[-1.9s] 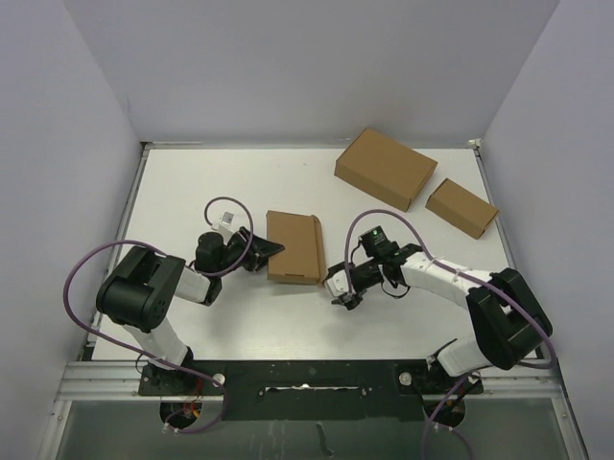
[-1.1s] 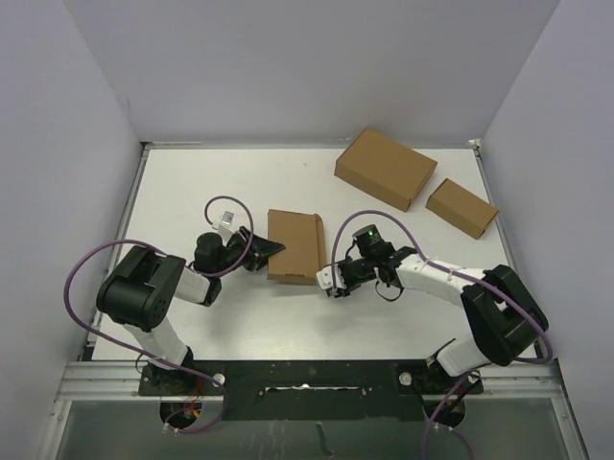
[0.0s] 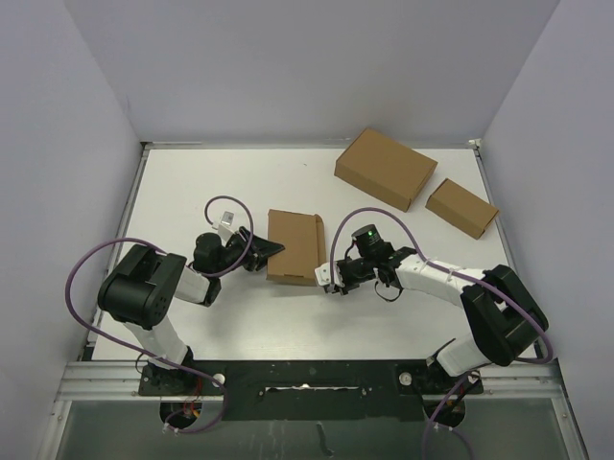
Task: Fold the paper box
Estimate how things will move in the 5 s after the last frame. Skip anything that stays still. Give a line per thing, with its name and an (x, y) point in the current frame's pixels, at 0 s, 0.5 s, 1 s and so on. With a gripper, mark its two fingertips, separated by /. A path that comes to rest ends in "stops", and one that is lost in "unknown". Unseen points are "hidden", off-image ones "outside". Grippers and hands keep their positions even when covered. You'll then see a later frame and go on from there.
brown cardboard mailer box: (295, 247) (296, 247) (297, 246) (299, 246) (301, 246) (302, 247) (302, 254) (301, 255) (299, 257) stops
robot's left gripper: (280, 251)/(283, 246) (281, 250)/(283, 246) (283, 248)/(285, 244) (285, 250)/(288, 246) (286, 249)/(289, 246) (288, 250)/(293, 247) (288, 255)/(293, 253) (288, 254)/(294, 253) (286, 255)/(292, 254) stops
robot's right gripper: (323, 285)/(321, 280) (323, 284)/(322, 281) (323, 283)/(323, 280) (324, 285)/(324, 283) (323, 286)/(323, 284) (322, 289)/(322, 286) (319, 286)/(318, 279) (340, 260)/(341, 249) (346, 256)/(350, 243) (339, 250)/(345, 244) (336, 245)/(342, 242)

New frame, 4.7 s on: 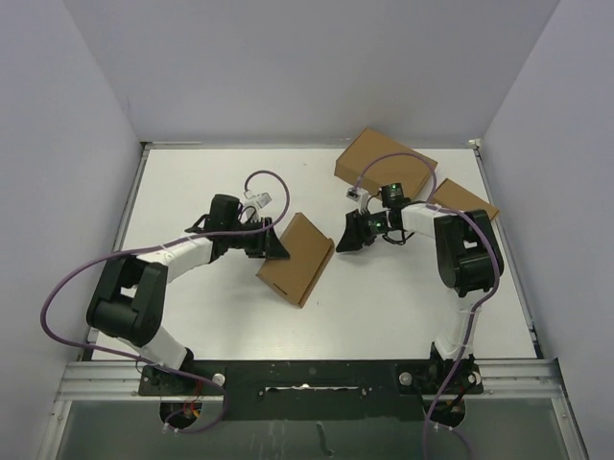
robot's left gripper: (283, 255)/(289, 255) (283, 255)/(288, 255) (281, 255)/(287, 254) (280, 254)/(286, 254) (280, 254)/(286, 253) (280, 253)/(285, 252) (278, 253)/(286, 250) (279, 247)/(289, 243) (285, 235)/(292, 232) (286, 234)/(291, 232) (281, 244)/(285, 241)
robot's right gripper: (337, 250)/(343, 246) (335, 245)/(341, 242) (332, 243)/(337, 240) (330, 242)/(334, 240) (329, 243)/(330, 243) (329, 244)/(330, 243) (329, 244)/(330, 244) (329, 245)/(330, 244) (327, 244)/(328, 243) (328, 244)/(329, 244) (327, 251)/(328, 250)

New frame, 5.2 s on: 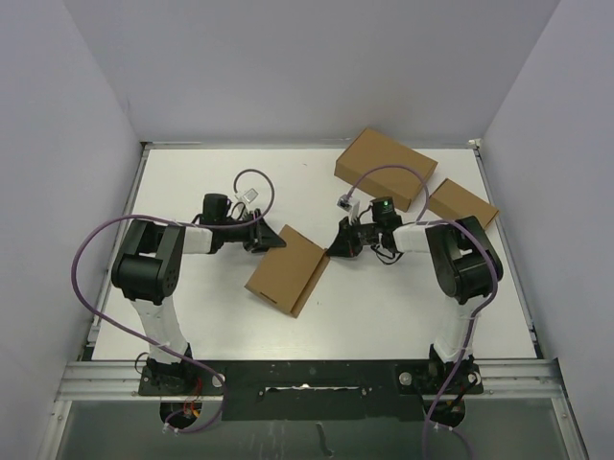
robot's left gripper: (280, 246)/(284, 243) (279, 246)/(282, 243) (278, 247)/(282, 244) (276, 250)/(280, 246) (273, 251)/(276, 247) (271, 251)/(275, 247) (270, 253)/(273, 248) (270, 253)/(273, 248) (270, 252)/(273, 248) (273, 250)/(277, 247) (270, 247)/(275, 244)
robot's right gripper: (328, 252)/(329, 251) (327, 252)/(328, 251) (326, 252)/(327, 251) (325, 254)/(326, 253) (322, 255)/(323, 254) (321, 255)/(322, 254) (320, 257)/(320, 256) (319, 257)/(319, 256) (319, 257)/(320, 256) (321, 258)/(321, 256) (330, 249)/(335, 239)

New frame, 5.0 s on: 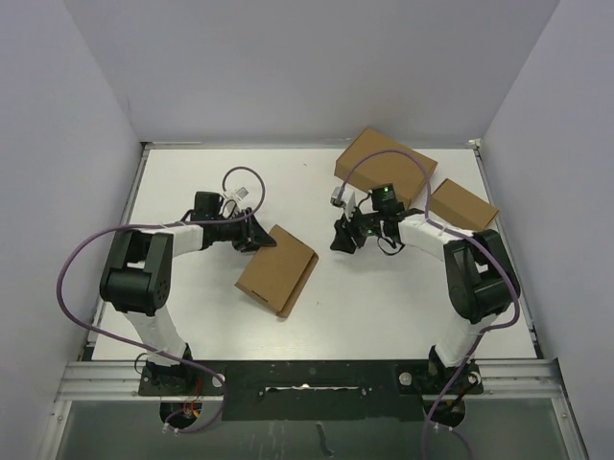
brown cardboard mailer box: (277, 271) (276, 266) (269, 262) (263, 260) (259, 260) stops
robot's left gripper: (269, 247)/(275, 243) (271, 241)/(279, 240) (252, 241)/(259, 236) (244, 241)/(251, 236) (240, 242)/(246, 237) stops
robot's right gripper: (331, 247)/(336, 237) (332, 243)/(335, 233) (318, 279)/(314, 260) (301, 309)/(296, 295) (295, 309)/(290, 297) (285, 303)/(282, 294) (283, 299)/(282, 295) (283, 300)/(281, 295) (281, 299)/(280, 296) (281, 295)/(280, 293) (282, 293)/(282, 290)

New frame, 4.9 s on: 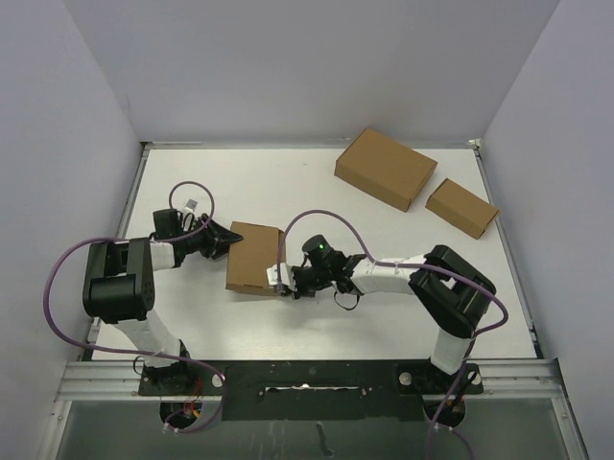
brown cardboard mailer box: (255, 260) (255, 260) (256, 259) (257, 258) (259, 256) (259, 255) (263, 252) (270, 253) (272, 254) stops
robot's left gripper: (238, 245)/(241, 239) (238, 245)/(241, 239) (238, 245)/(241, 239) (239, 243)/(243, 237) (242, 240)/(247, 235) (242, 238)/(249, 234) (250, 231)/(259, 228) (268, 229)/(279, 231) (275, 231)/(285, 233) (270, 227)/(281, 228) (278, 226)/(288, 228)
robot's right gripper: (282, 293)/(282, 290) (283, 293)/(283, 291) (284, 291)/(284, 289) (283, 291)/(283, 289) (283, 292)/(283, 290) (290, 289)/(288, 277) (323, 238)/(324, 226) (342, 225)/(344, 214) (348, 221)/(351, 210) stops

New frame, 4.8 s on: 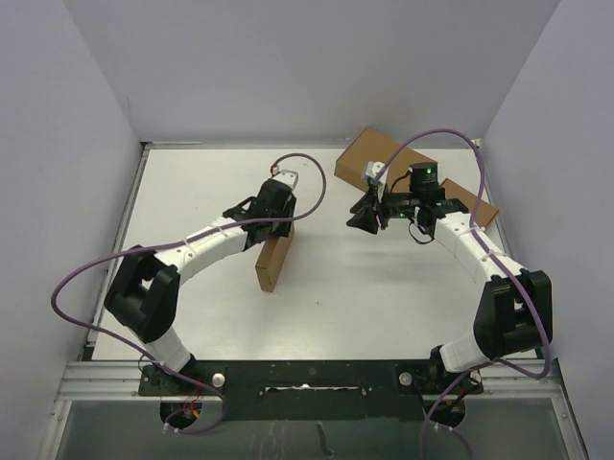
brown cardboard mailer box: (275, 250) (271, 250) (266, 249) (268, 253) (280, 268) (271, 260) (271, 214) (292, 205) (302, 209) (311, 214) (314, 216)
robot's left gripper: (276, 225)/(286, 228) (268, 224)/(278, 226) (253, 243)/(273, 244) (257, 251)/(267, 251) (273, 263)/(284, 267) (264, 256)/(274, 258) (263, 205)/(273, 206) (289, 187)/(314, 196) (313, 208)/(337, 217) (237, 212)/(253, 207) (266, 224)/(270, 223)
robot's right gripper: (347, 222)/(351, 210) (347, 222)/(351, 211) (348, 222)/(351, 210) (349, 221)/(352, 210) (350, 221)/(353, 210) (351, 219)/(355, 208) (360, 215)/(364, 205) (377, 209)/(382, 199) (390, 207)/(396, 198) (401, 208)/(417, 189) (361, 221)/(362, 220)

